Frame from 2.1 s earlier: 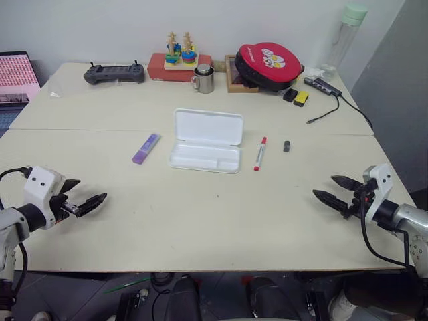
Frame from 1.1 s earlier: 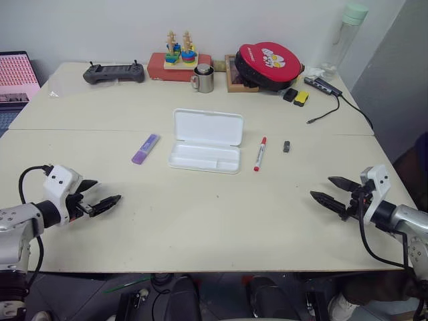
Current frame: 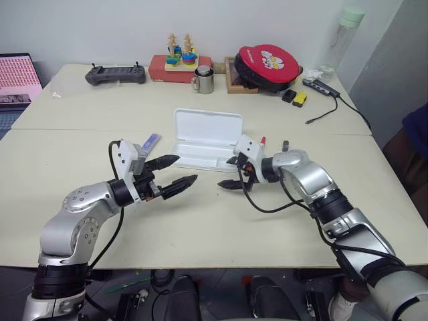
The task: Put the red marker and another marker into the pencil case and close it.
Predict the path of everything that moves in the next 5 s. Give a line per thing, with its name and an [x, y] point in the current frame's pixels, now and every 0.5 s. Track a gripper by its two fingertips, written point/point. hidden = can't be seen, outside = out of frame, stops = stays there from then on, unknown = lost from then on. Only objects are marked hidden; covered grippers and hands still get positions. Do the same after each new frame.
white pencil case: [207, 141] [207, 141] [204, 152] [195, 169] [195, 169] [195, 169] [195, 169] [195, 169] [194, 169] [189, 170] [189, 170]
red and white marker: [260, 154] [260, 154] [260, 154] [260, 154] [260, 154] [260, 154] [262, 154] [263, 154] [257, 142] [226, 114] [187, 171]
left gripper: [180, 156]/[197, 175] [177, 150]/[195, 169] [175, 153]/[194, 171] [175, 154]/[193, 172] [188, 153]/[204, 174] [200, 152]/[215, 175] [202, 149]/[217, 172] [201, 148]/[216, 170] [197, 150]/[213, 171] [170, 159]/[188, 177] [139, 178]/[159, 194]
right gripper: [226, 162]/[217, 184] [221, 167]/[217, 176] [218, 179]/[216, 184] [215, 184]/[214, 194] [241, 158]/[230, 174] [266, 151]/[246, 161] [269, 153]/[249, 159] [269, 155]/[255, 157] [262, 146]/[256, 147] [235, 119]/[229, 125] [195, 167]/[192, 176]

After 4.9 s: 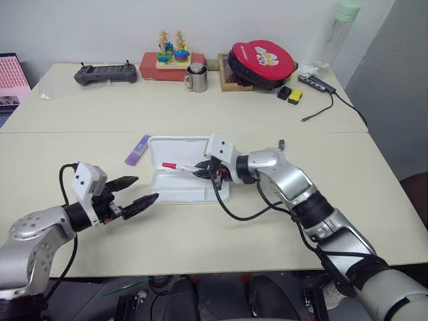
red and white marker: [187, 169] [190, 180] [192, 177] [197, 176] [197, 176] [197, 176] [197, 176] [197, 176] [197, 176] hidden hidden
purple highlighter: [138, 150] [138, 150] [140, 149] [146, 147] [148, 147] [150, 137] [145, 92] [168, 152] [179, 191] stops
left gripper: [139, 178]/[159, 194] [136, 177]/[158, 193] [108, 147]/[135, 155] [123, 153]/[147, 158] [133, 152]/[151, 156] [143, 143]/[152, 145] [136, 106]/[144, 110] [157, 153]/[163, 163] [169, 186]/[171, 198] [195, 166]/[202, 183] [228, 141]/[243, 164]
right gripper: [195, 166]/[193, 173] [193, 174]/[191, 188] [190, 139]/[180, 169] [191, 126]/[176, 156] [196, 125]/[179, 154] [202, 125]/[185, 153] [215, 127]/[200, 157] [222, 139]/[209, 169] [221, 152]/[209, 183] [254, 150]/[238, 170] [294, 146]/[274, 153]

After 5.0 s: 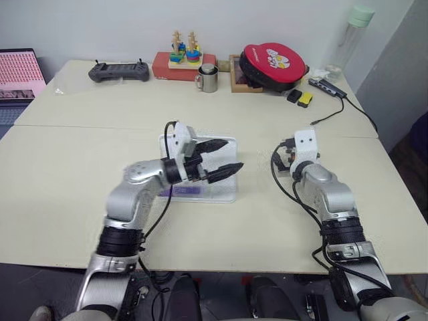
white pencil case: [195, 169] [195, 169] [195, 169] [195, 169] [195, 169] [195, 169] [194, 170] [193, 178] [191, 189] [191, 189] [185, 191]
small dark gray eraser: [288, 146] [288, 146] [278, 135] [254, 153] [234, 178] [220, 193] [219, 194] [219, 198] hidden hidden hidden
left gripper: [228, 141]/[243, 164] [231, 137]/[250, 158] [223, 140]/[239, 163] [201, 149]/[215, 173] [182, 152]/[197, 176] [164, 139]/[180, 162] [156, 134]/[173, 155] [148, 138]/[164, 159] [150, 154]/[165, 177] [150, 162]/[167, 181] [155, 168]/[171, 188]
right gripper: [294, 146]/[274, 153] [292, 145]/[284, 148] [282, 135]/[276, 138] [257, 146]/[250, 156] [237, 164]/[228, 181] [221, 148]/[211, 166] [225, 140]/[221, 146] [217, 146]/[216, 149] [212, 185]/[211, 188] [212, 190]/[211, 193] [201, 187]/[200, 189]

